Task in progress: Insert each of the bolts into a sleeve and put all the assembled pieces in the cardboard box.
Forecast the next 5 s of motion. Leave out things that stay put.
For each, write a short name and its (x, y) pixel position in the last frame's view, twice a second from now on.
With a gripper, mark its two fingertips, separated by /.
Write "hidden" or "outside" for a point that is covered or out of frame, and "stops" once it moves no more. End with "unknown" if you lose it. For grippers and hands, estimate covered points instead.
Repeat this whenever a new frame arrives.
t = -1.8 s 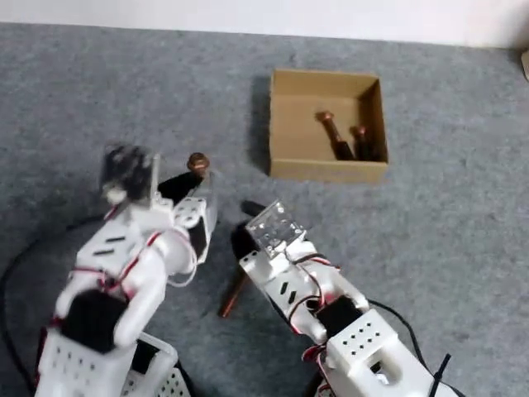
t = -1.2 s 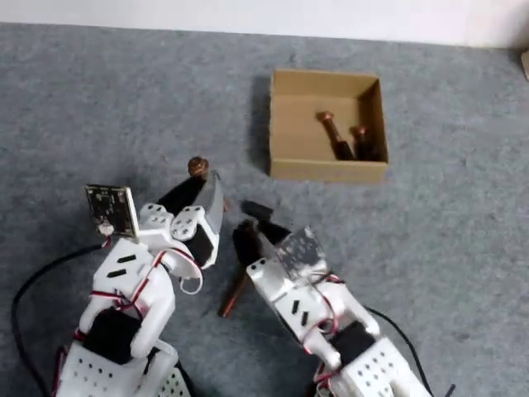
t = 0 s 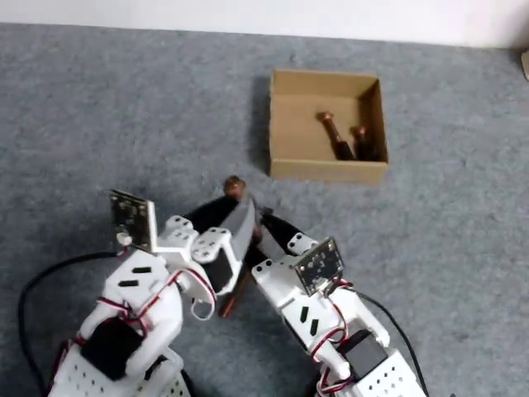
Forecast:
copper bolt: (245, 207) (245, 204) (229, 193) (233, 195) (240, 202) (246, 214) (250, 222) (250, 222) (277, 208) (318, 192) hidden
black sleeve: (250, 226) (250, 226) (250, 226) (250, 226) (250, 226) (251, 226) (252, 228) (253, 228) (279, 216) (320, 199) hidden
left gripper: (236, 198)/(250, 196) (236, 195)/(251, 191) (219, 184)/(235, 179) (224, 188)/(239, 183) (232, 197)/(246, 192) (239, 208)/(263, 211) (229, 207)/(294, 228) (195, 184)/(262, 185) (164, 178)/(212, 138) (160, 179)/(207, 138) (160, 179)/(208, 137)
right gripper: (238, 222)/(262, 214) (238, 222)/(262, 214) (237, 222)/(262, 214) (238, 222)/(262, 214) (238, 222)/(263, 214) (239, 221)/(264, 215) (238, 221)/(264, 212) (239, 221)/(264, 212) (267, 209)/(292, 202) (307, 197)/(331, 192) (332, 112)/(350, 109)

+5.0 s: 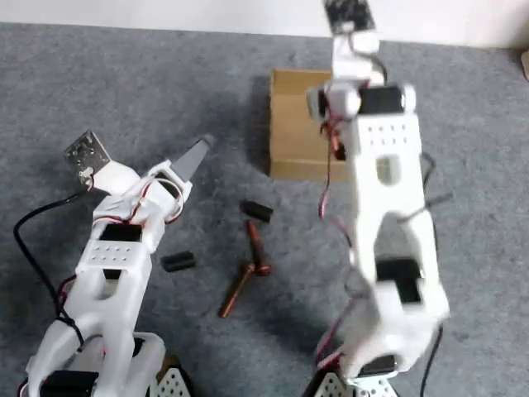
left gripper: (160, 179)/(208, 137) (160, 179)/(208, 138) (160, 179)/(208, 138) (163, 182)/(214, 147) (169, 186)/(226, 161) (176, 196)/(237, 182) (185, 229)/(248, 234) (194, 262)/(259, 286) (173, 256)/(238, 265) (144, 239)/(208, 226) (132, 232)/(196, 210)
right gripper: (332, 112)/(350, 109) (338, 122)/(357, 120) (343, 133)/(364, 131) (356, 128)/(379, 127) (373, 113)/(399, 113) (384, 113)/(412, 114) (371, 173)/(398, 173) (357, 234)/(383, 232) (316, 244)/(340, 238) (267, 242)/(290, 230) (248, 237)/(268, 220)

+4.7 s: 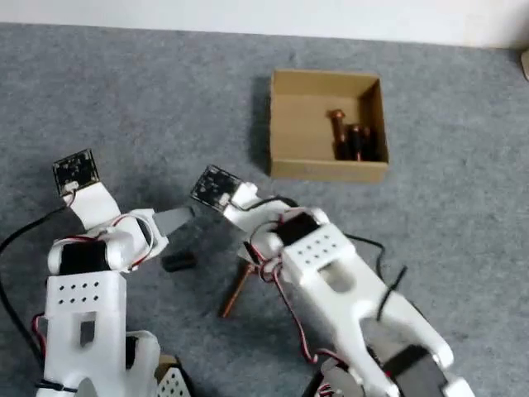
copper bolt: (258, 248) (258, 248) (258, 248) (260, 251) (264, 257) stops
left gripper: (132, 232)/(197, 210) (132, 232)/(196, 209) (131, 232)/(196, 208) (131, 232)/(197, 208) (131, 232)/(197, 208) (167, 250)/(212, 248) (200, 268)/(227, 283) (219, 280)/(240, 298) (227, 285)/(243, 308) (228, 286)/(245, 312) (232, 288)/(249, 306)
right gripper: (248, 241)/(269, 227) (248, 233)/(267, 215) (248, 225)/(265, 204) (250, 219)/(264, 203) (256, 215)/(271, 202) (295, 211)/(312, 200) (326, 210)/(345, 201) (326, 224)/(345, 216) (324, 233)/(343, 226) (322, 237)/(341, 230) (321, 238)/(340, 232)

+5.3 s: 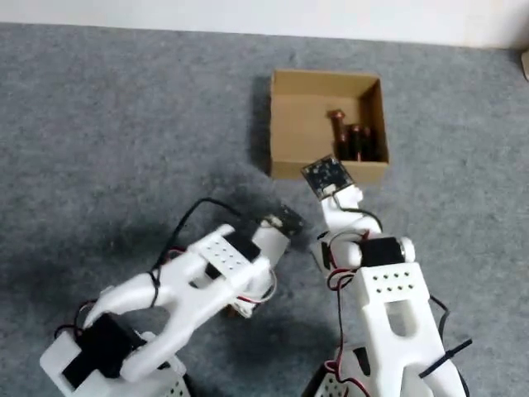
copper bolt: (243, 290) (230, 257) (215, 222) (194, 180) (239, 190) (258, 198) (254, 192) stops
black sleeve: hidden hidden hidden (276, 244) (276, 241) (276, 236) (278, 225) (276, 227) (271, 236) (273, 233) (283, 220)
left gripper: (236, 289)/(248, 297) (224, 262)/(237, 267) (211, 232)/(226, 233) (194, 191)/(209, 187) (239, 199)/(253, 198) (256, 204)/(270, 204) (252, 197)/(268, 197) stops
right gripper: (321, 237)/(340, 232) (301, 239)/(320, 232) (282, 240)/(301, 233) (268, 243)/(288, 235) (265, 241)/(286, 232) (266, 234)/(286, 227) (267, 220)/(287, 217) (265, 221)/(285, 218) (260, 229)/(279, 224) (262, 226)/(281, 221) (271, 216)/(293, 212)

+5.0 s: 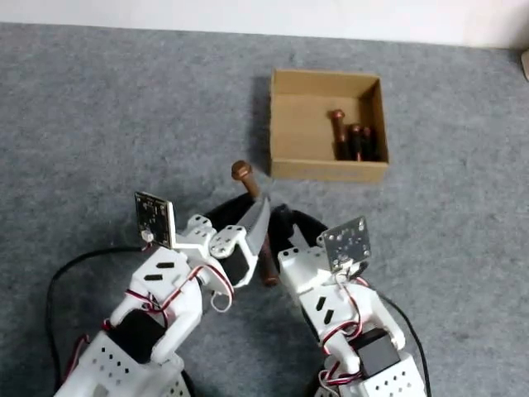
copper bolt: (252, 189) (245, 178) (244, 176) (261, 190) (255, 186) (244, 181) (250, 189) (255, 196) (263, 205) (274, 216) (273, 218)
black sleeve: (283, 220) (274, 223) (266, 224) (266, 226) (266, 225) (266, 224) (268, 226) (269, 227) stops
left gripper: (251, 194)/(267, 194) (242, 183)/(258, 183) (240, 180)/(257, 181) (256, 194)/(272, 197) (251, 190)/(267, 192) (240, 185)/(255, 186) (246, 193)/(261, 193) (252, 201)/(267, 201) (255, 206)/(277, 208) (252, 206)/(294, 214) (239, 204)/(266, 212)
right gripper: (271, 216)/(293, 212) (261, 220)/(285, 214) (253, 221)/(276, 214) (253, 222)/(277, 216) (253, 222)/(276, 214) (254, 222)/(277, 214) (256, 222)/(279, 215) (258, 222)/(281, 216) (260, 220)/(285, 215) (263, 216)/(289, 209) (261, 217)/(287, 210)

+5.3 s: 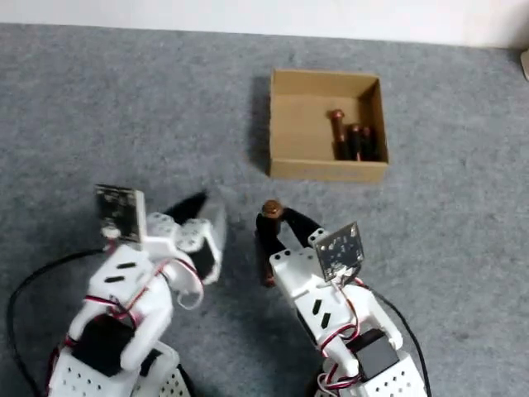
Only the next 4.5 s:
copper bolt: (272, 218) (279, 216) (304, 188) (329, 161) (350, 139) hidden (327, 143) stops
black sleeve: (272, 224) (279, 222) (304, 196) (330, 170) (350, 150) (329, 149) stops
left gripper: (205, 194)/(219, 194) (196, 189)/(207, 194) (189, 189)/(200, 191) (181, 188)/(192, 188) (175, 188)/(185, 186) (175, 188)/(185, 186) (175, 188)/(185, 186) (182, 202)/(191, 205) (191, 229)/(197, 238) (193, 260)/(189, 277)
right gripper: (260, 217)/(284, 211) (266, 213)/(291, 208) (293, 186)/(316, 182) (320, 158)/(342, 156) (338, 135)/(359, 133) (326, 136)/(347, 134) (324, 127)/(349, 126) (349, 117)/(379, 117) (379, 140)/(411, 139) (371, 246)/(402, 241)

